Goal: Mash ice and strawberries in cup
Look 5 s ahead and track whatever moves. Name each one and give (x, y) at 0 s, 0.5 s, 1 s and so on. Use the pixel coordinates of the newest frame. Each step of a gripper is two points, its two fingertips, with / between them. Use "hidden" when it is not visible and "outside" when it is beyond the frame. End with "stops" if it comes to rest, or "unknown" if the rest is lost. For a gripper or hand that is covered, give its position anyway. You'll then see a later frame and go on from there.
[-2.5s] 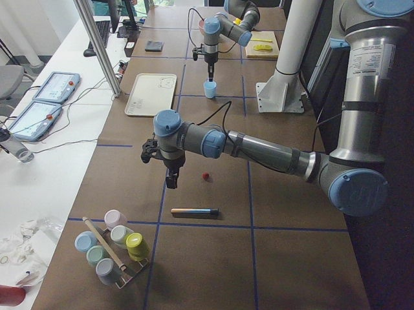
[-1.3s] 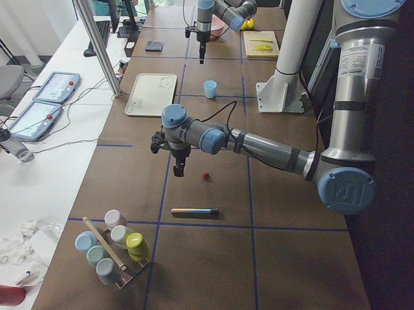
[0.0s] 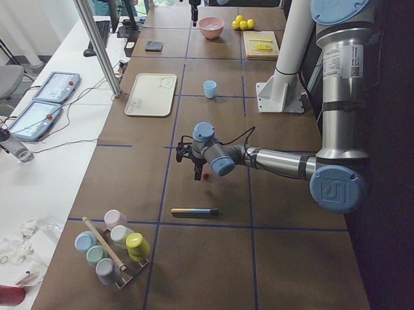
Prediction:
small red strawberry: (206, 176) hidden hidden hidden hidden hidden hidden hidden hidden (210, 77) hidden
robot's left gripper: (198, 178)/(199, 162) (201, 179)/(203, 163) (204, 182)/(205, 167) (205, 182)/(206, 168) (205, 180)/(206, 170) (206, 179)/(206, 173) (205, 169)/(205, 164) (201, 132)/(202, 127) (207, 92)/(207, 88) (209, 79)/(209, 76) (209, 81)/(209, 77)
robot's right gripper: (193, 26)/(191, 20) (193, 26)/(191, 20) (193, 26)/(191, 20) (193, 26)/(191, 20) (193, 26)/(191, 20) (193, 26)/(191, 20) (192, 25)/(191, 19) (193, 24)/(192, 18) (196, 19)/(195, 13) stops

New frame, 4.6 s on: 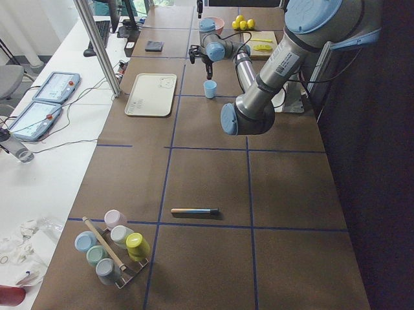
robot's left gripper: (209, 79)/(209, 76) (209, 81)/(209, 77) (209, 83)/(209, 78) (209, 84)/(208, 73) (200, 96)/(201, 84) (179, 122)/(184, 109) (160, 157)/(168, 143) (158, 195)/(167, 178) (164, 212)/(170, 194) (169, 218)/(170, 199) (182, 219)/(183, 200)
robot's right gripper: (198, 18)/(197, 12) (198, 18)/(197, 12) (198, 18)/(197, 12) (198, 18)/(197, 11) (200, 12)/(199, 6) (201, 1)/outside outside stops

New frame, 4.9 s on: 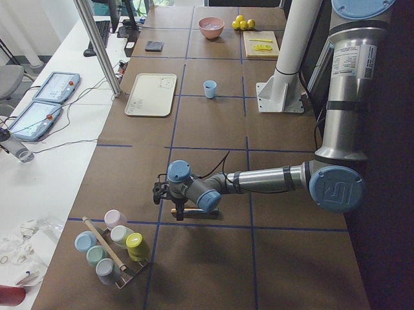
steel muddler with black tip: (195, 211) (195, 211) (195, 211) (195, 211) (195, 211) (195, 211) (194, 209) (186, 195) (178, 181) (171, 154) (164, 118)
robot's left gripper: (180, 217)/(180, 199) (187, 220)/(187, 202) (186, 219)/(186, 201) (184, 218)/(185, 202) (183, 219)/(184, 203) (183, 219)/(184, 205) (183, 216)/(184, 208) (182, 212)/(182, 207) (172, 196)/(174, 190) (149, 154)/(152, 149) (134, 108)/(139, 105)

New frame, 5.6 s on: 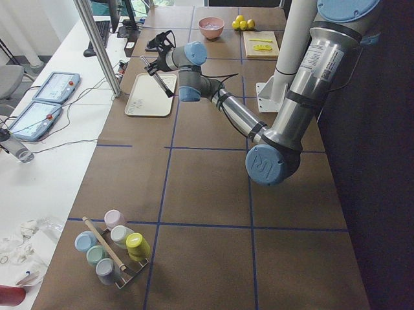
steel muddler with black tip: (157, 76) (166, 69) (176, 62) (186, 62) (194, 63) (197, 67) (199, 70) (201, 73) (201, 74) stops
robot's left gripper: (145, 71)/(149, 68) (162, 53)/(167, 50) (169, 53)/(173, 50) (181, 54)/(186, 51) (186, 55)/(190, 52) (191, 58)/(195, 55) (191, 61)/(195, 57) (192, 64)/(195, 61) (192, 66)/(196, 63) (194, 67)/(198, 64) (194, 69)/(198, 65)

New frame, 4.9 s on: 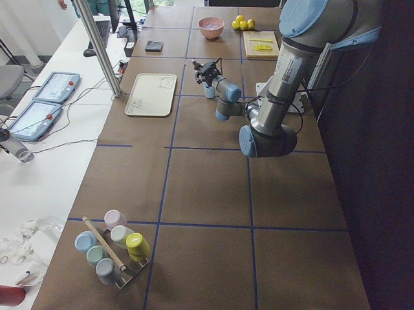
steel muddler with black tip: (202, 76) (202, 78) (202, 78) (202, 76) (201, 75) (200, 57) (197, 68) (193, 92) (192, 119) (193, 147) (194, 175)
robot's left gripper: (195, 68)/(198, 65) (194, 70)/(198, 67) (194, 71)/(197, 68) (195, 71)/(198, 68) (194, 67)/(198, 64) (191, 50)/(195, 47) (189, 49)/(193, 45) (180, 84)/(182, 79) (182, 120)/(183, 115) (180, 154)/(181, 149) (177, 184)/(178, 179)

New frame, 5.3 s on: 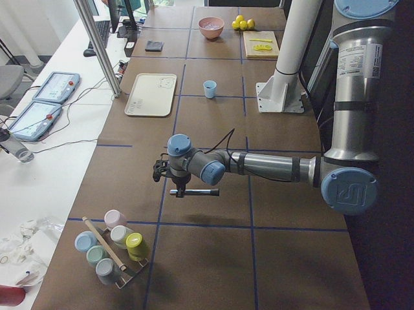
steel muddler with black tip: (195, 192) (194, 199) (194, 206) (195, 209) stops
robot's left gripper: (182, 196)/(183, 191) (184, 206)/(185, 200) (182, 209)/(183, 203) (183, 209)/(184, 204) (184, 216)/(187, 200) (182, 207)/(186, 189) (178, 207)/(185, 188) (181, 222)/(188, 199) (184, 227)/(189, 203) stops

